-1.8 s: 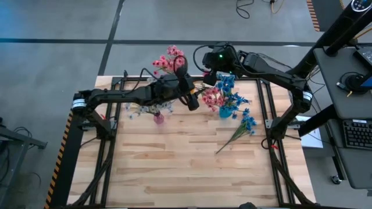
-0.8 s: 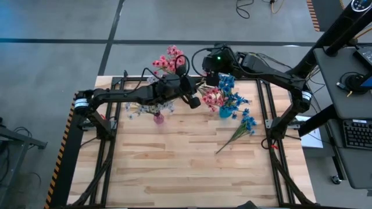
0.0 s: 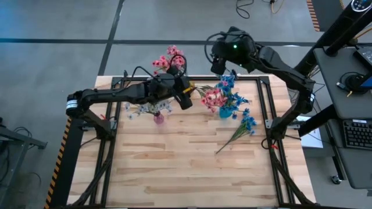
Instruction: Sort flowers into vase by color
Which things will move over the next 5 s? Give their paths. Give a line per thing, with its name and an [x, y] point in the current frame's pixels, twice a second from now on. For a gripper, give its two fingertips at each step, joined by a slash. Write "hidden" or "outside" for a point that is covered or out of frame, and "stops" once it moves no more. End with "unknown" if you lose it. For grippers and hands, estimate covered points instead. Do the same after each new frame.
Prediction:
pink flower sprig: [210, 97] [210, 97] [210, 97] [210, 97] [210, 97] [210, 97] [209, 97] [207, 95] [204, 93] [202, 90] [199, 88]
robot's left gripper: [193, 78]/[196, 86] [183, 90]/[186, 100] [183, 113]/[185, 123] [194, 111]/[197, 120] [199, 100]/[204, 108] [197, 91]/[203, 99] [199, 90]/[203, 95] [201, 92]/[202, 94] [200, 90]/[200, 90] [196, 85]/[196, 85] [194, 82]/[194, 82]
robot's right gripper: [210, 55]/[217, 41] [215, 56]/[222, 43] [215, 88]/[220, 77] [222, 104]/[226, 91] stops

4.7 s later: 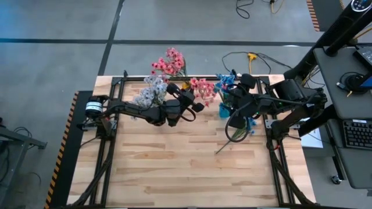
pink flower sprig: [201, 89] [198, 88] [195, 86] [196, 86] [197, 89] [201, 93] [204, 95] stops
robot's left gripper: [194, 83]/[194, 83] [191, 80]/[191, 80] [188, 79]/[188, 79] [191, 80]/[191, 80] [191, 82]/[192, 82] [191, 86]/[196, 90] [193, 95]/[198, 99] [192, 110]/[197, 114] [190, 144]/[191, 150] [171, 144]/[171, 151] [154, 124]/[156, 130]
robot's right gripper: [223, 106]/[226, 94] [223, 106]/[226, 94] [223, 106]/[226, 94] [223, 106]/[226, 94] [223, 106]/[227, 94] [223, 106]/[227, 94] [223, 106]/[227, 95] [225, 116]/[229, 105] [220, 137]/[225, 127] [214, 139]/[218, 128] [196, 99]/[200, 88]

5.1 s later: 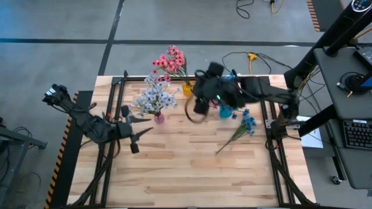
robot's left gripper: [152, 121]/[154, 127] [144, 114]/[146, 120] [143, 111]/[146, 117] [150, 121]/[151, 128] [148, 118]/[149, 125] [137, 113]/[139, 120] [128, 106]/[129, 113] stops
robot's right gripper: [192, 92]/[197, 80] [189, 81]/[190, 70] [203, 102]/[206, 90] [209, 137]/[215, 127] [200, 119]/[209, 114] [194, 104]/[205, 101] [192, 96]/[204, 93] [192, 94]/[204, 91] [192, 103]/[203, 100] [194, 111]/[204, 108] [185, 108]/[194, 105]

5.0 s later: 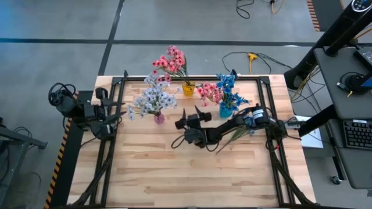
robot's left gripper: [126, 105]/[127, 112] [126, 106]/[127, 113] [136, 114]/[137, 121] [161, 115]/[161, 120] [183, 98]/[182, 101] [190, 80]/[189, 88] [195, 78]/[196, 91] [200, 81]/[200, 93] [201, 85]/[201, 92] stops
robot's right gripper: [185, 108]/[194, 105] [187, 101]/[196, 99] [186, 119]/[194, 112] [206, 112]/[212, 104] [216, 102]/[223, 92] stops

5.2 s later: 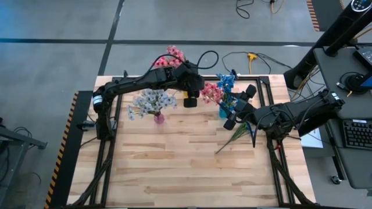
pink flower sprig: [209, 92] [210, 84] [207, 76] [206, 73] [206, 72] [204, 71] [199, 70] [198, 70] [198, 72] [199, 77] [200, 77]
robot's left gripper: [202, 87]/[202, 91] [202, 83]/[202, 83] [199, 76]/[199, 76] [199, 74]/[199, 74] [198, 74]/[198, 74] [198, 74]/[198, 74] [192, 72]/[192, 72] [191, 70]/[191, 70] [191, 70]/[191, 71] [187, 67]/[189, 71] [181, 65]/[183, 71]

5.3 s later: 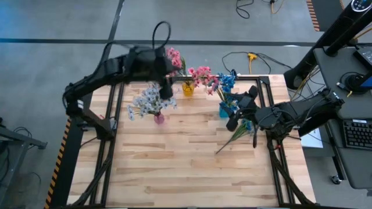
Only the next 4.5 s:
blue flower sprig: [242, 129] [242, 129] [242, 129] [242, 129] [242, 129] [242, 129] [242, 129] [242, 129] [244, 134] [246, 140]
robot's left gripper: [182, 70]/[183, 77] [167, 112]/[168, 120] [160, 123]/[160, 130] [174, 139]/[174, 146] [196, 154]/[196, 161] [212, 158]/[213, 164] [222, 150]/[224, 156] [223, 143]/[224, 151] [221, 144]/[221, 145] [218, 147]/[218, 147]
robot's right gripper: [220, 103]/[226, 94] [227, 148]/[227, 138] [233, 152]/[234, 143] [230, 153]/[231, 144] [230, 157]/[233, 147] [230, 157]/[233, 147] [236, 167]/[238, 156] [235, 163]/[238, 152] [233, 161]/[237, 150] [235, 164]/[238, 153]

